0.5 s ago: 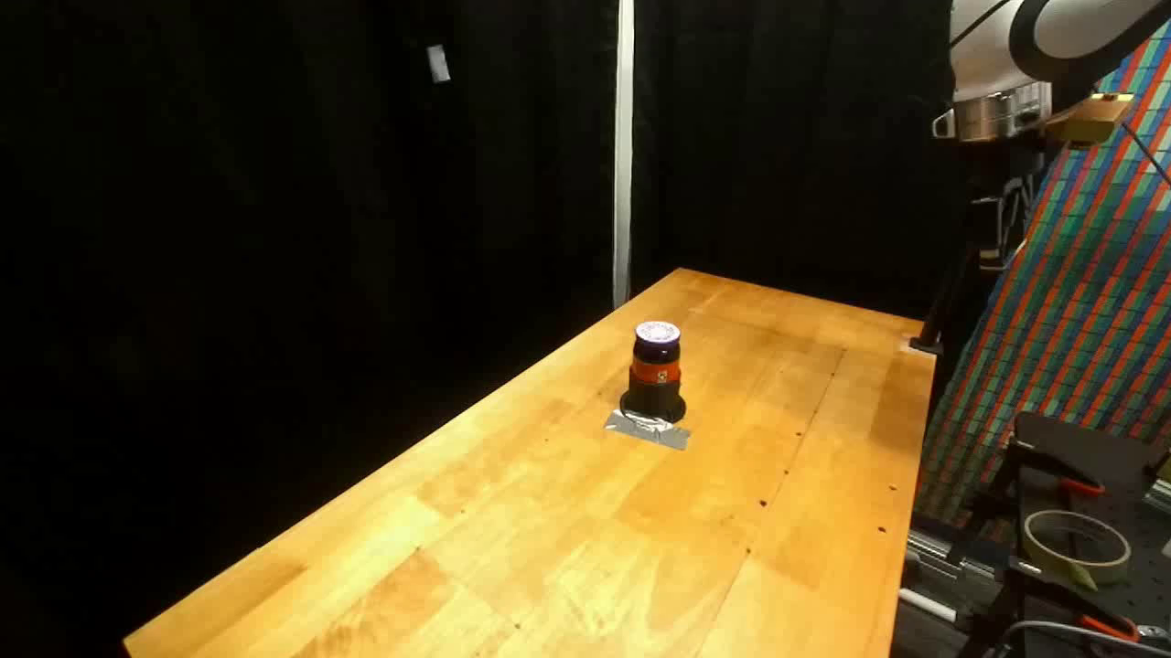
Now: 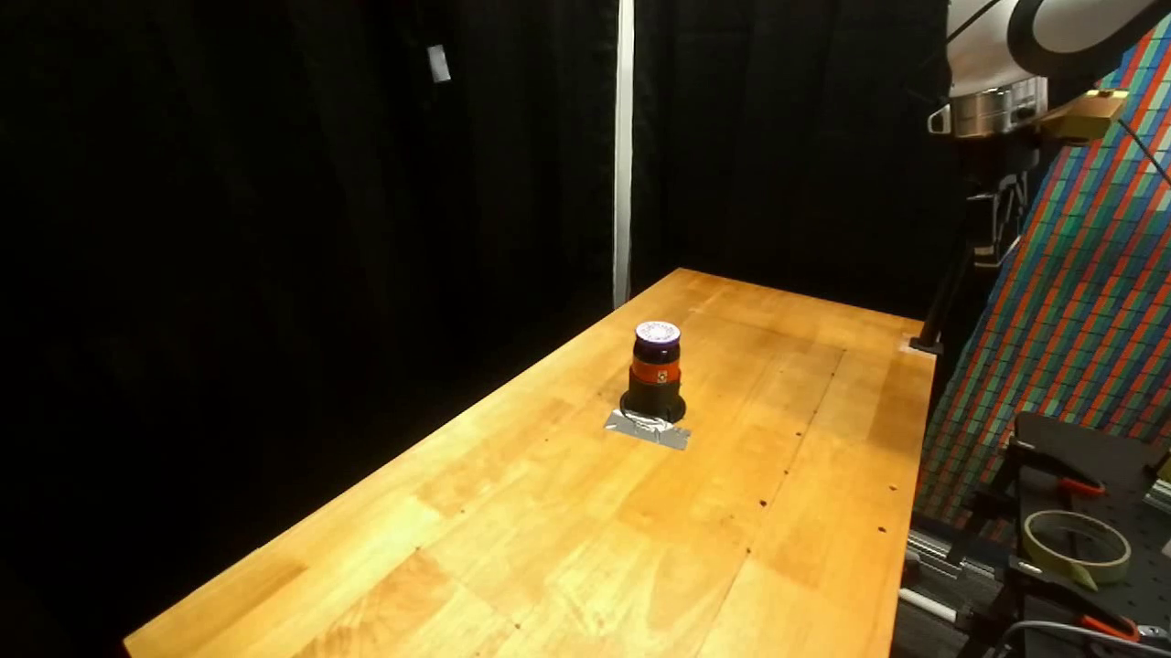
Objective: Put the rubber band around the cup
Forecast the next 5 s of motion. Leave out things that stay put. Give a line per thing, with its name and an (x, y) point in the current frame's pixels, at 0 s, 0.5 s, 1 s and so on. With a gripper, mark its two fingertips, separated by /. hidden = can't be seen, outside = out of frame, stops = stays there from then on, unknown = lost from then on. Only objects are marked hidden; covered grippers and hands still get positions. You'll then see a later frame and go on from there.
rubber band: (999, 252) (864, 270) (738, 288) (674, 310) (651, 323) (643, 333) (658, 340) (663, 338) (667, 338) (679, 341) (687, 350)
gripper: (1008, 244)/(989, 269) (885, 235)/(871, 261) (750, 280)/(722, 300) (690, 302)/(658, 320) (667, 314)/(635, 333) (657, 325)/(625, 345) (674, 331)/(645, 354) (681, 327)/(654, 350) (690, 327)/(665, 350) (716, 323)/(698, 347) (734, 344)/(722, 368)

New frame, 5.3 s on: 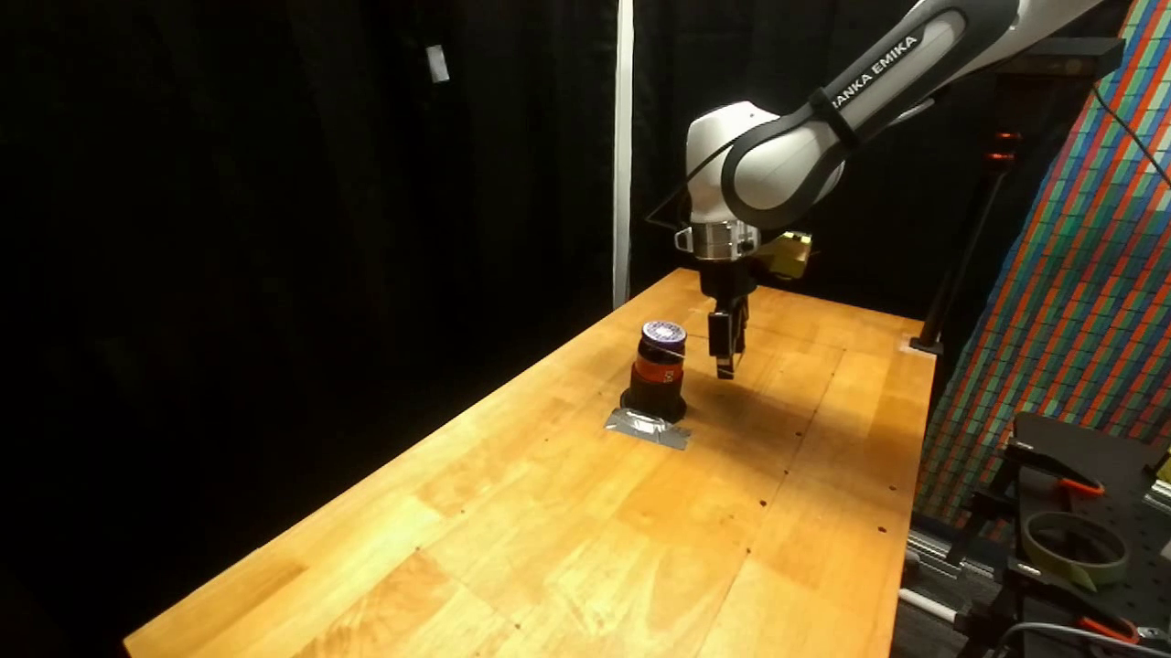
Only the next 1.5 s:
rubber band: (690, 358) (687, 358) (677, 357) (663, 355)
gripper: (738, 352)/(728, 377) (731, 354)/(718, 376) (723, 367)/(717, 374) (706, 351)/(705, 351)

